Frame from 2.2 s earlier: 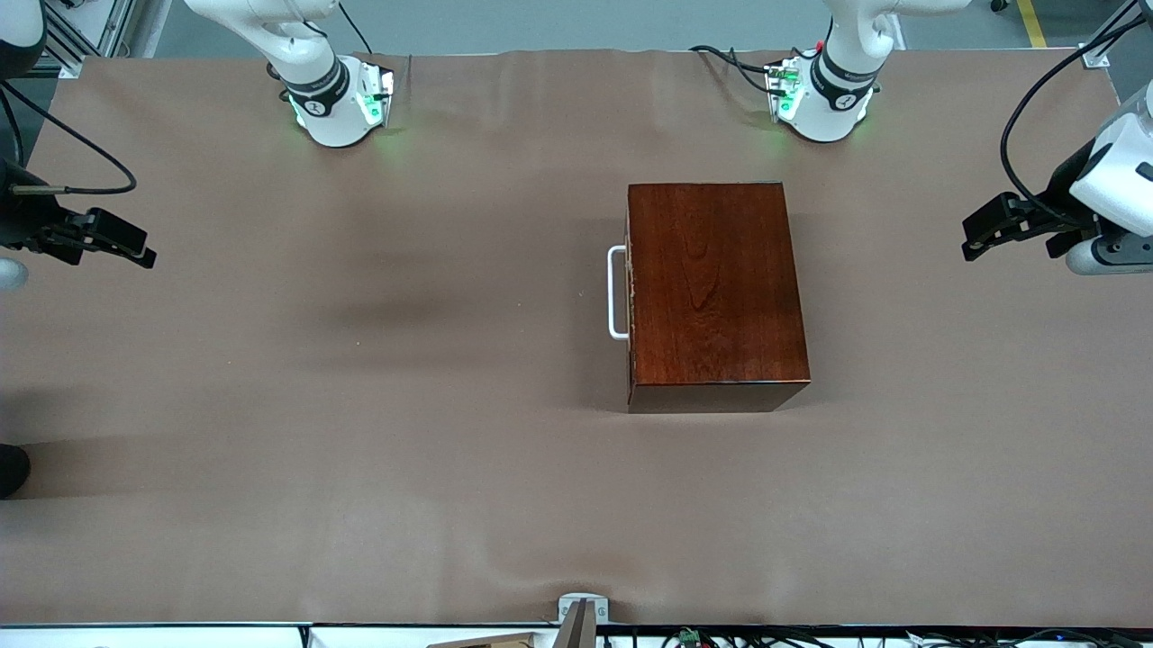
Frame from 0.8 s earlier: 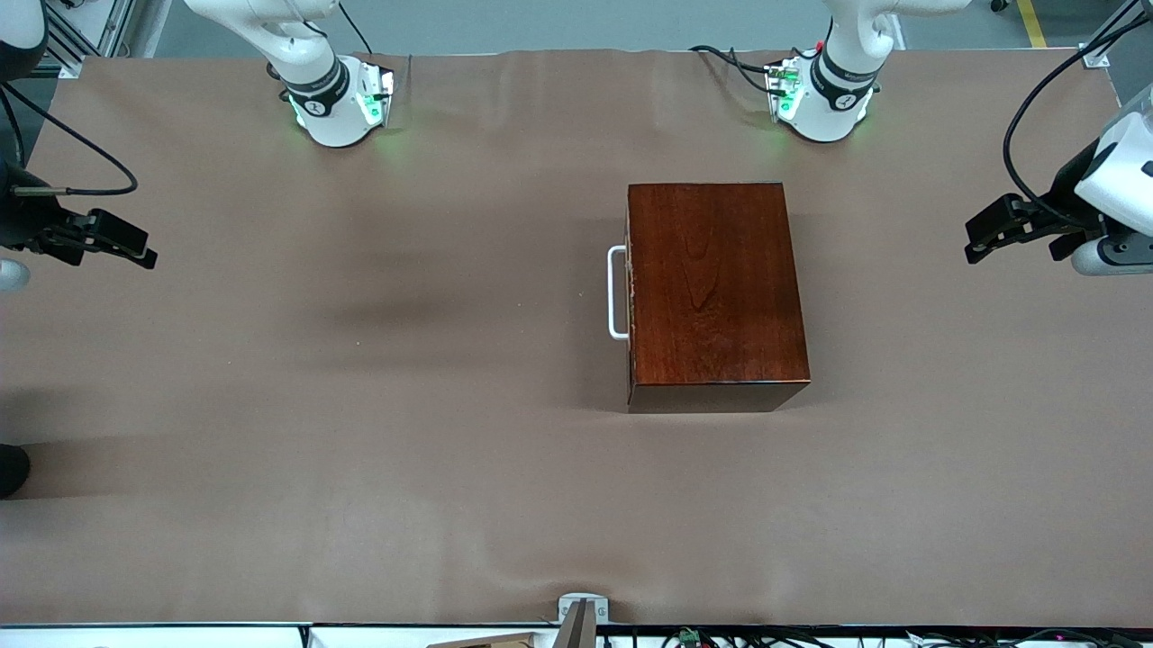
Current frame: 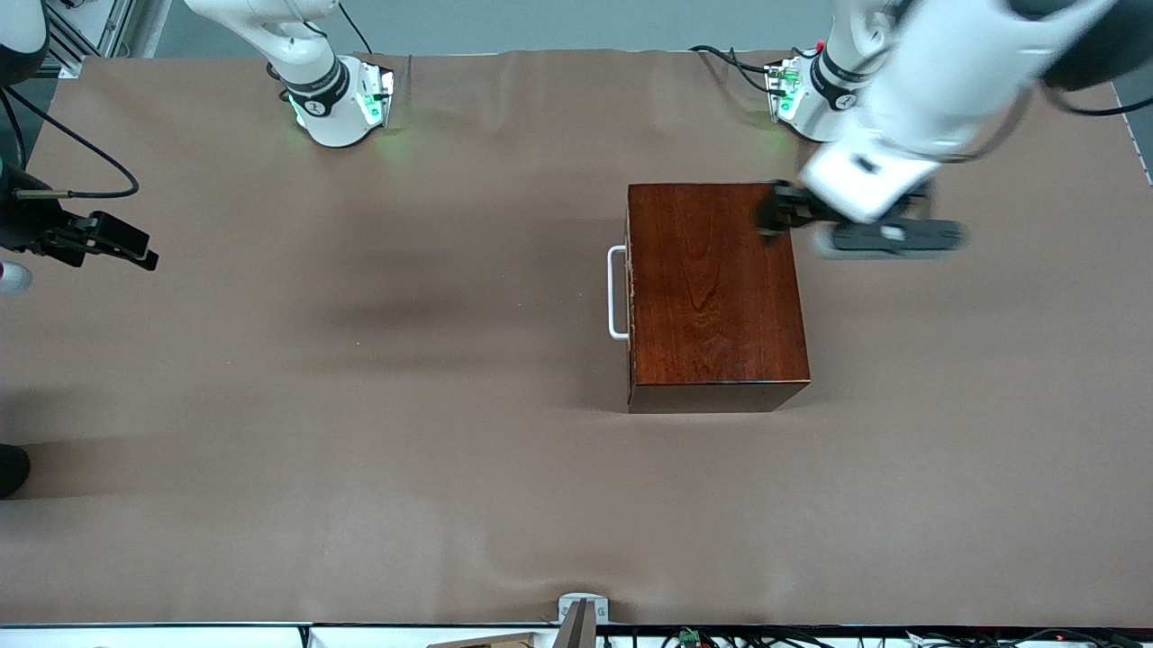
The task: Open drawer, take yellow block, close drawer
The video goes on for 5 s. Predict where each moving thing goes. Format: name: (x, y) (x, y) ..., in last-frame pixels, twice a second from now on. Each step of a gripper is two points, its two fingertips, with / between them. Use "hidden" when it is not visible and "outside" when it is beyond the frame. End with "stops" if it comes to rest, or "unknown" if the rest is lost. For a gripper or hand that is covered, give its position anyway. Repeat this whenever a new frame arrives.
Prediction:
wooden drawer with white handle: (699, 293) (699, 293) (699, 293) (699, 293) (699, 293) (699, 293) (699, 293) (696, 293) (682, 293) (669, 293) (664, 293)
robot's left gripper: (767, 242)/(840, 241) (601, 224)/(667, 224) (559, 240)/(620, 239) (547, 254)/(601, 256) (559, 271)/(610, 274) (570, 281)/(618, 285) (567, 289)/(615, 293) (563, 295)/(611, 299) (542, 298)/(591, 302) (532, 296)/(581, 300) (529, 299)/(579, 299)
robot's right gripper: (85, 260)/(153, 264) (86, 261)/(153, 265) (86, 262)/(154, 265) (88, 262)/(155, 265) (88, 263)/(156, 266) (89, 263)/(156, 266) (89, 264)/(156, 267) (89, 266)/(156, 269) (95, 273)/(162, 277) (98, 284)/(164, 287) (99, 286)/(165, 289)

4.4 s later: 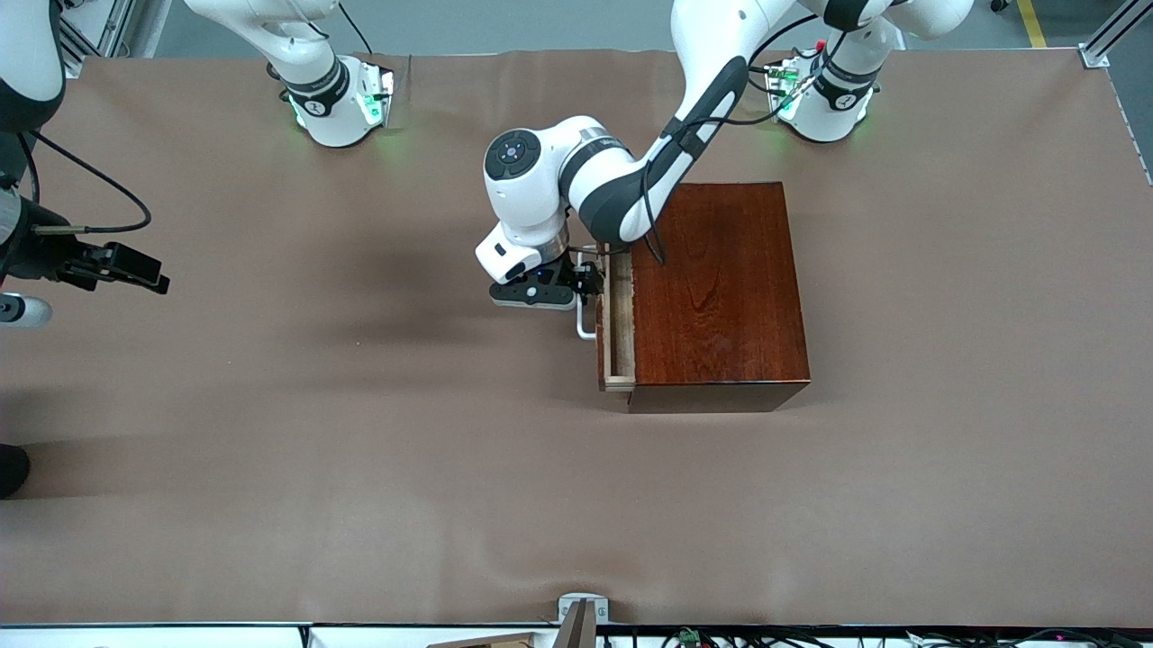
wooden drawer with white handle: (670, 293) (665, 293) (659, 293) (654, 293) (644, 293) (634, 293) (624, 293) stops
yellow block: hidden hidden hidden (630, 302) (621, 302) (613, 302) (601, 302) stops
robot's left gripper: (534, 296)/(583, 300) (530, 298)/(579, 299) (523, 298)/(573, 299) (516, 297)/(566, 298) (503, 294)/(553, 298) (495, 293)/(545, 298) (484, 290)/(534, 297) (481, 290)/(532, 296) (467, 274)/(520, 279) (476, 250)/(535, 250) (617, 240)/(685, 241)
robot's right gripper: (98, 284)/(164, 287) (99, 286)/(165, 289) (99, 286)/(165, 289) (100, 286)/(165, 289) (100, 286)/(166, 289) (100, 286)/(166, 289) (100, 286)/(166, 289) (102, 287)/(167, 290) (112, 293)/(177, 295) (166, 312)/(229, 310) (217, 311)/(278, 303)

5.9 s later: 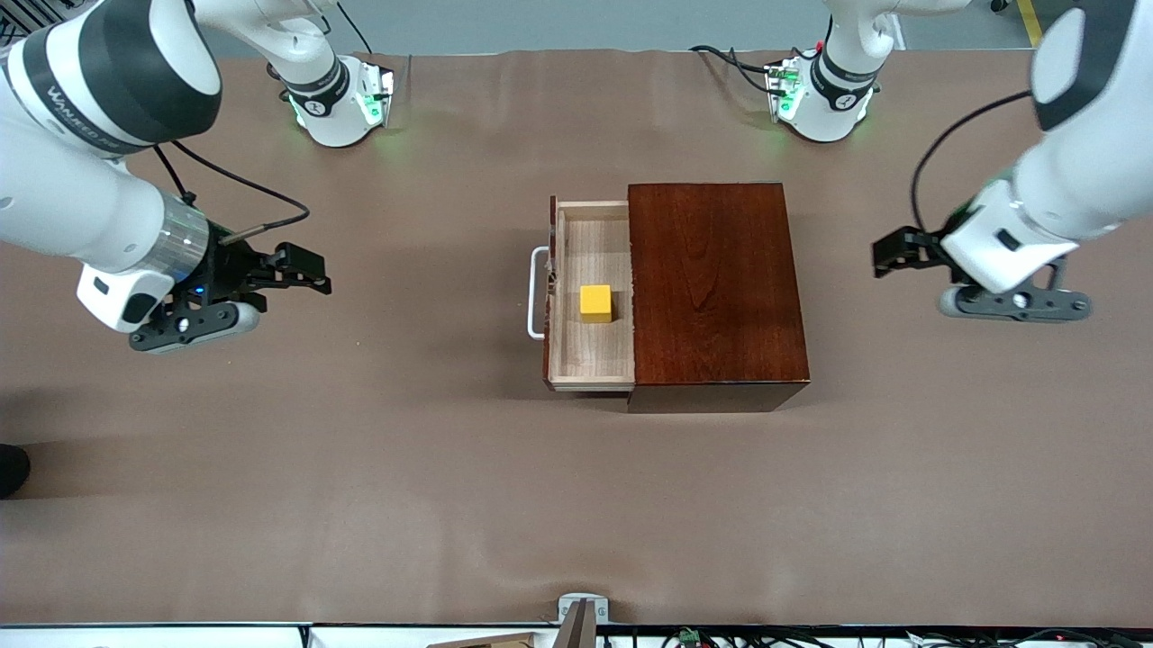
robot's left gripper: (876, 271)/(947, 275) (920, 287)/(991, 292) (944, 287)/(1017, 285) (944, 273)/(1018, 272) (955, 274)/(1028, 273) (951, 263)/(1023, 261) (948, 264)/(1020, 263) (947, 263)/(1020, 265) stops
robot's right gripper: (267, 304)/(327, 287) (292, 307)/(350, 280) (329, 303)/(386, 269) (365, 312)/(418, 271) (404, 338)/(446, 287) (458, 371)/(477, 314) (536, 353)/(540, 299) (577, 338)/(579, 288) (590, 328)/(593, 279) (597, 320)/(601, 272) (599, 315)/(604, 275)

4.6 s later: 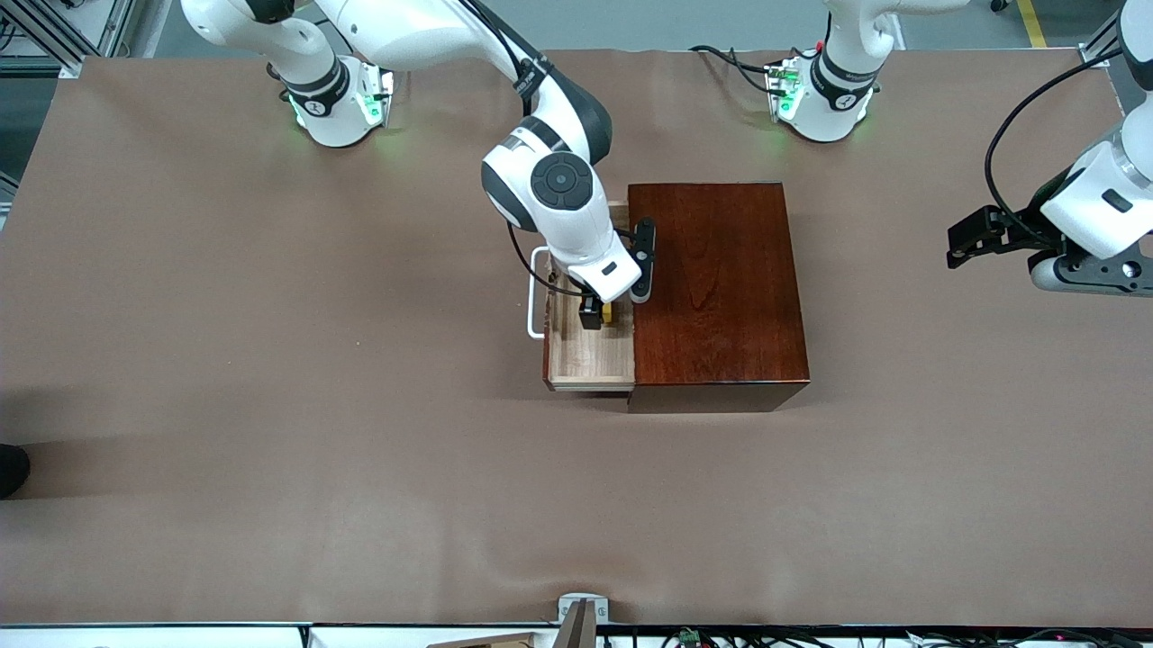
yellow block: (596, 302) (596, 302) (596, 304) (591, 307) (582, 310) hidden hidden (314, 319) (275, 321) (225, 323) (223, 344)
robot's left gripper: (953, 263)/(1028, 268) (953, 263)/(1028, 268) (953, 263)/(1028, 268) (953, 263)/(1028, 268) (952, 263)/(1028, 268) (939, 262)/(1016, 269) (863, 244)/(939, 262) (779, 212)/(849, 241) (682, 208)/(740, 247) (573, 223)/(603, 276) (518, 240)/(526, 290)
robot's right gripper: (598, 319)/(602, 271) (599, 311)/(603, 280) (599, 313)/(602, 285) (593, 317)/(598, 288) (578, 319)/(590, 290) (515, 334)/(537, 305) (408, 344)/(437, 316) (328, 326)/(360, 303) (243, 330)/(275, 315) (196, 333)/(229, 324) (208, 355)/(240, 355)

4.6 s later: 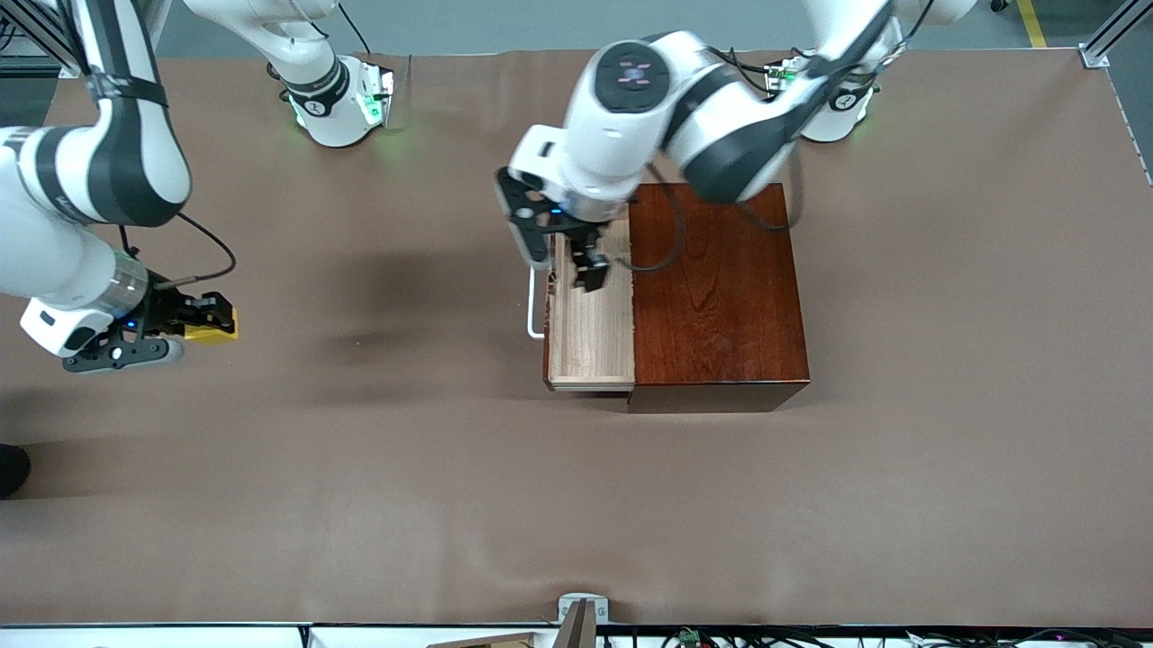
wooden drawer with white handle: (618, 293) (618, 293) (618, 293) (618, 293) (618, 293) (628, 294) (651, 295) (678, 295) (692, 293) stops
yellow block: (213, 324) (227, 350) (241, 376) (250, 393) (254, 396) stops
robot's left gripper: (551, 230)/(575, 283) (524, 247)/(527, 297) (529, 255)/(525, 302) (541, 271)/(538, 318) (541, 271)/(537, 318) (543, 270)/(538, 318) (566, 274)/(564, 322) (596, 273)/(597, 323) (610, 277)/(612, 327) (625, 276)/(627, 326) (616, 295)/(620, 345)
robot's right gripper: (196, 332)/(230, 327) (208, 366)/(239, 367) (215, 389)/(244, 392) (233, 395)/(260, 399) (238, 399)/(264, 403) (240, 398)/(266, 402) (230, 395)/(273, 402) (229, 395)/(274, 402) (218, 398)/(264, 404) (195, 381)/(244, 387) (171, 356)/(224, 358)

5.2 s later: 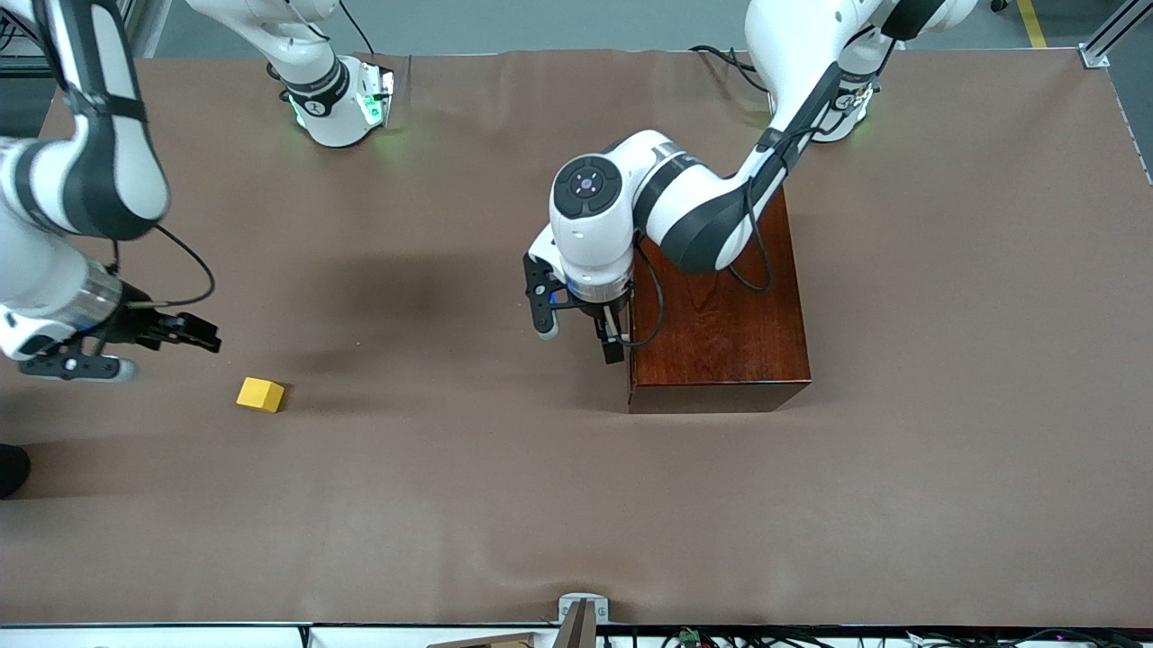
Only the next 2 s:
robot's left gripper: (599, 304)/(612, 353) (664, 311)/(711, 359) (876, 301)/(954, 338) (984, 271)/(1069, 291) (972, 285)/(1053, 289)
robot's right gripper: (158, 343)/(213, 345) (92, 309)/(156, 310) (105, 286)/(173, 288) (64, 259)/(136, 265) (36, 232)/(109, 239)

